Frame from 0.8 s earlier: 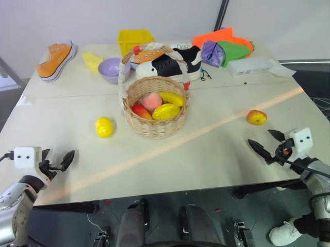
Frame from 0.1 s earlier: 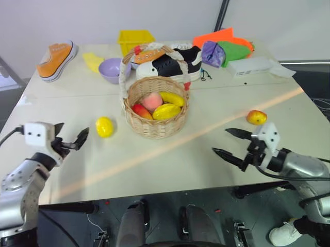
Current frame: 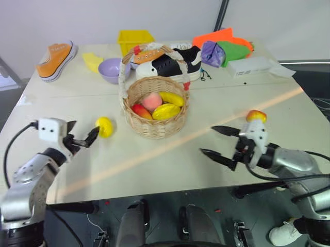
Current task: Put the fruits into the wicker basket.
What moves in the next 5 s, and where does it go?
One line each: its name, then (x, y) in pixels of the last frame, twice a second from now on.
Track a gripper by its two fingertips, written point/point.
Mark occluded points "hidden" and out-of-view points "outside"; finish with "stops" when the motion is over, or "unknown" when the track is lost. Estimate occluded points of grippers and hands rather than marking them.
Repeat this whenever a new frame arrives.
yellow lemon: (104, 127) (106, 125) (122, 114) (139, 104) (152, 104) (149, 103) (146, 101) (143, 103) stops
red-yellow apple: (256, 117) (256, 117) (256, 117) (256, 117) (256, 117) (258, 118) (260, 119) (234, 102) (175, 94) (160, 98) (162, 99)
left gripper: (77, 120)/(100, 126) (98, 120)/(119, 125) (114, 109)/(133, 117) (130, 98)/(148, 109) (146, 93)/(163, 109) (164, 103)/(179, 124) (182, 113)/(194, 139) (151, 112)/(166, 133) (123, 106)/(140, 125) (124, 104)/(141, 123) (127, 104)/(144, 122)
right gripper: (200, 149)/(210, 127) (172, 152)/(181, 127) (176, 146)/(186, 122) (179, 141)/(190, 117) (185, 136)/(196, 113) (215, 128)/(229, 113) (246, 120)/(262, 113) (223, 108)/(240, 98) (166, 103)/(182, 89) (168, 98)/(185, 80) (179, 86)/(191, 77)

